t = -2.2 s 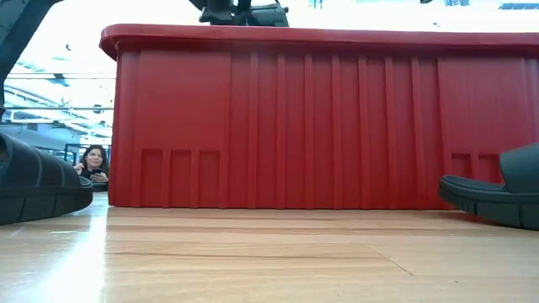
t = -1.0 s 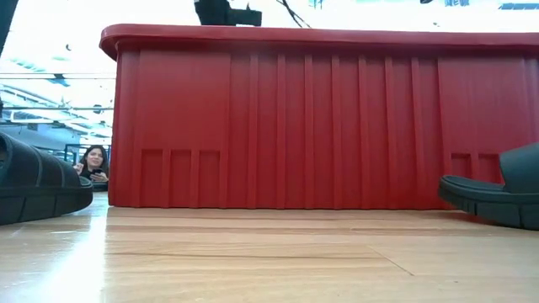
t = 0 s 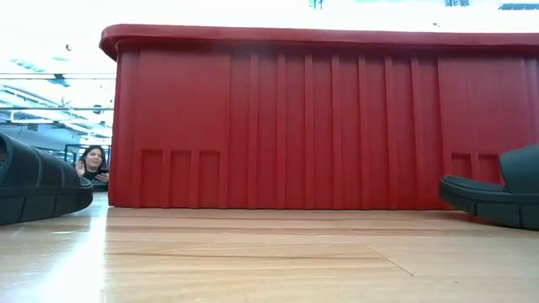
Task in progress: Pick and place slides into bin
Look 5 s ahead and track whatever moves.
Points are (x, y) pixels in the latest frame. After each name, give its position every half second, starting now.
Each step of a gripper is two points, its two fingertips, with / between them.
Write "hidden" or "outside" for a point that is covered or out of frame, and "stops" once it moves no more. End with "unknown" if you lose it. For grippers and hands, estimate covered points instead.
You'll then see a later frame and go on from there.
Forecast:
left gripper: outside outside outside outside outside outside outside outside (38, 172)/(19, 171) (69, 184)/(46, 178) outside

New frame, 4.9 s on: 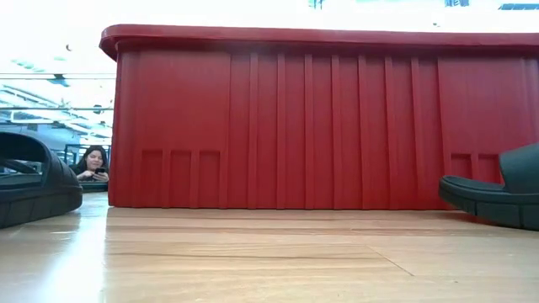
black slide sandal: (30, 183) (30, 183) (30, 183) (29, 183) (29, 182) (30, 164) (45, 76) (56, 13) hidden (312, 3) hidden
left gripper: outside outside outside (11, 155)/(24, 143) (23, 169)/(34, 160) (31, 151)/(40, 143) outside outside outside outside outside

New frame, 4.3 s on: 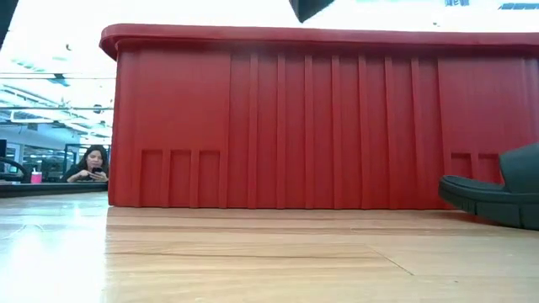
left gripper: outside outside outside (342, 128)/(354, 128) (342, 128)/(354, 128) (341, 128)/(360, 128) (343, 121)/(365, 121) (343, 104)/(365, 104) (339, 70)/(360, 70) (315, 17)/(327, 15) outside

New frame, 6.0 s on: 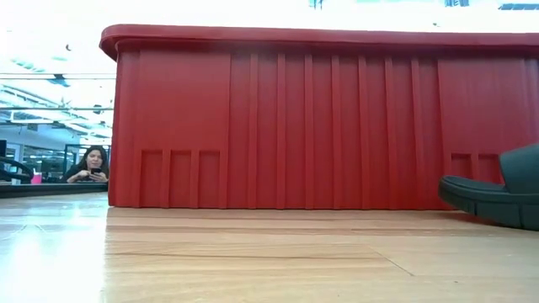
black slide sandal: (504, 192) (504, 192) (504, 192) (504, 192) (504, 192) (504, 192) (504, 192) (506, 185) (508, 177) (466, 92) (399, 1)

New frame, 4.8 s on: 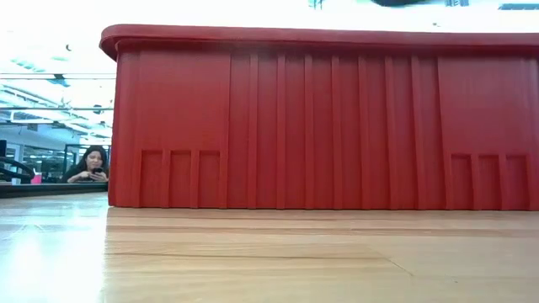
black slide sandal: (399, 1) hidden (352, 16) hidden hidden hidden hidden hidden hidden hidden hidden
right gripper: outside outside (344, 5)/(364, 5) (354, 55)/(371, 55) (364, 105)/(379, 105) (362, 105)/(377, 105) (359, 109)/(374, 109) (357, 115)/(373, 115) (356, 116)/(373, 116) (356, 113)/(375, 113) (356, 111)/(376, 111)

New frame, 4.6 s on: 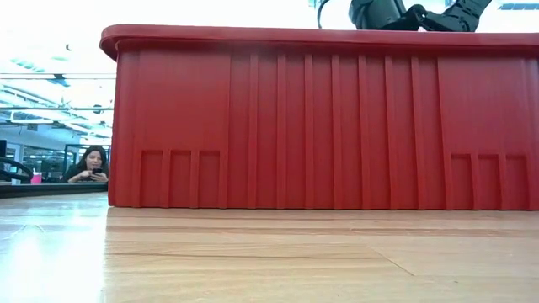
right gripper: (356, 112)/(376, 112) (356, 111)/(376, 111) (356, 110)/(376, 110) (356, 109)/(375, 109) (354, 115)/(373, 115) (354, 118)/(373, 118) (353, 119)/(372, 119) (352, 120)/(371, 120) (352, 123)/(371, 123) stops

